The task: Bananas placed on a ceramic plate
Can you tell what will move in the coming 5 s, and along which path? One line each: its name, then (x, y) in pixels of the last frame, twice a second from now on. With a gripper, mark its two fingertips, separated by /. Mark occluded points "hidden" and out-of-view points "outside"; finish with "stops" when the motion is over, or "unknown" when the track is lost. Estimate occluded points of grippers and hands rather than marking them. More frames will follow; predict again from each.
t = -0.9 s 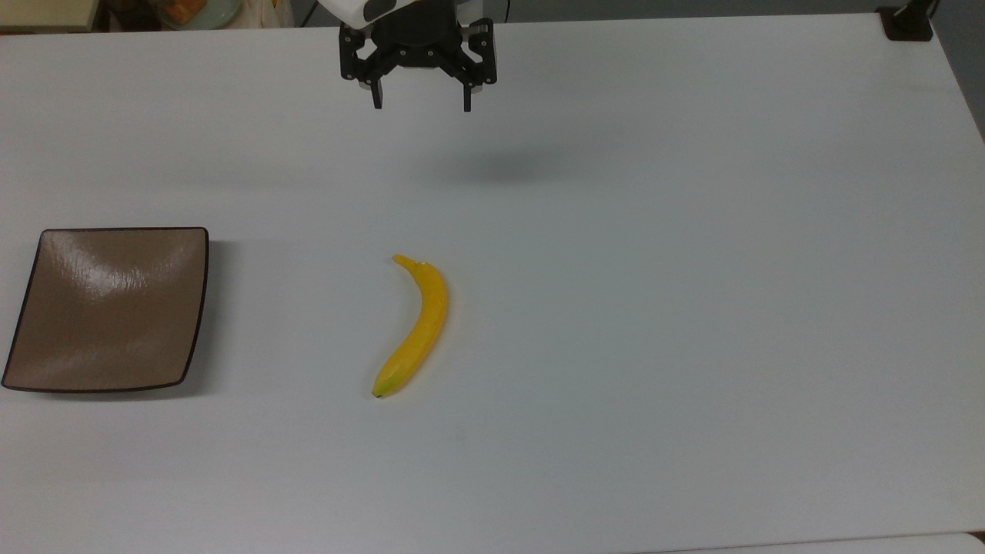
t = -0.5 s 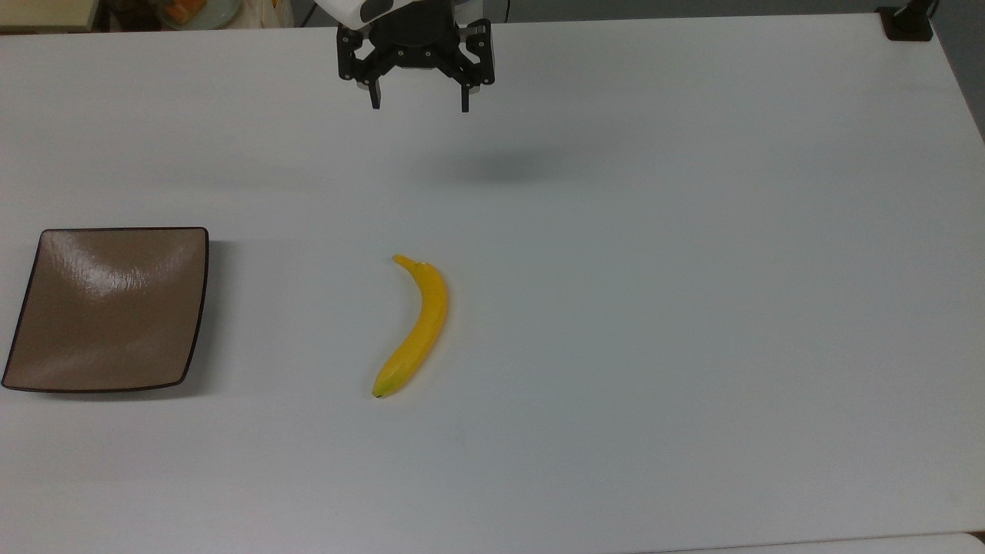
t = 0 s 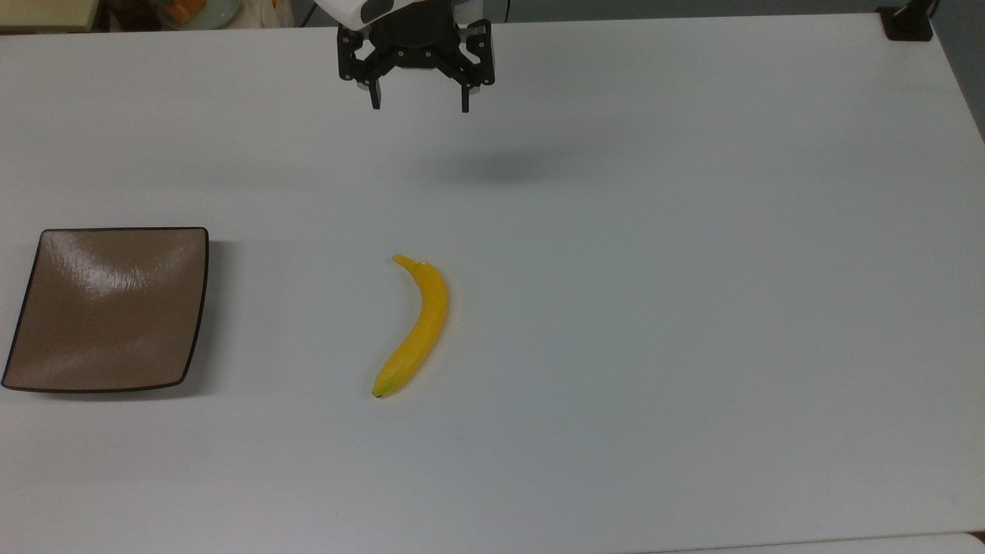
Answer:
gripper: (380, 103)/(460, 105) (380, 103)/(460, 106) (382, 104)/(462, 107) (382, 105)/(462, 107) (382, 105)/(462, 107) (382, 106)/(463, 108) (386, 131)/(465, 138) (410, 203)/(486, 215) (409, 258)/(476, 278) (397, 302)/(462, 321) (386, 316)/(449, 336)

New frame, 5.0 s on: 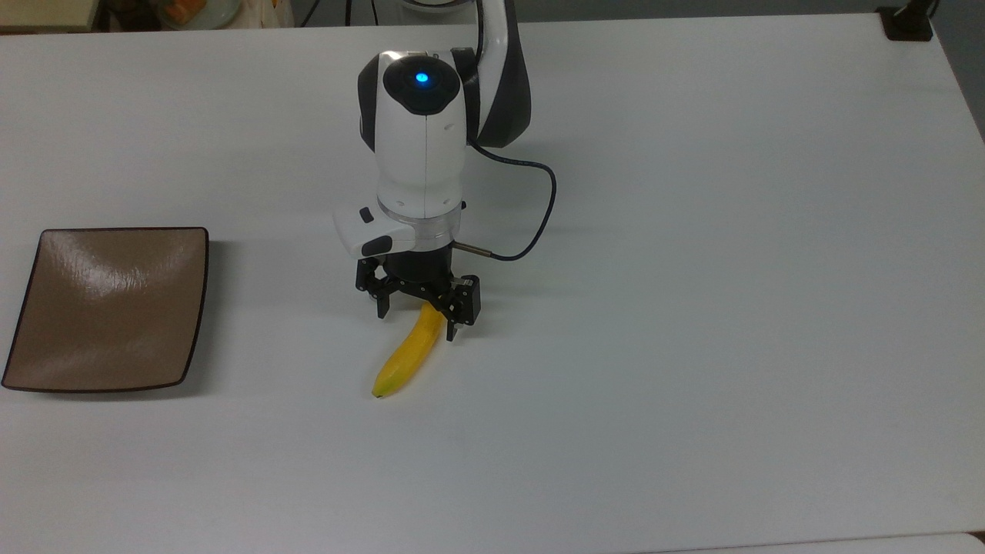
yellow banana: (425, 326) (416, 326) (414, 330) (372, 320) (287, 304) (179, 283) (150, 294) (143, 299) stops
gripper: (386, 316)/(449, 336) (407, 333)/(436, 342) (411, 337)/(431, 343) (379, 336)/(401, 342) (291, 314)/(314, 321) (170, 287)/(192, 296) (115, 275)/(146, 289) (101, 262)/(166, 292) (137, 202)/(202, 231) (197, 95)/(272, 112) (271, 43)/(351, 46)

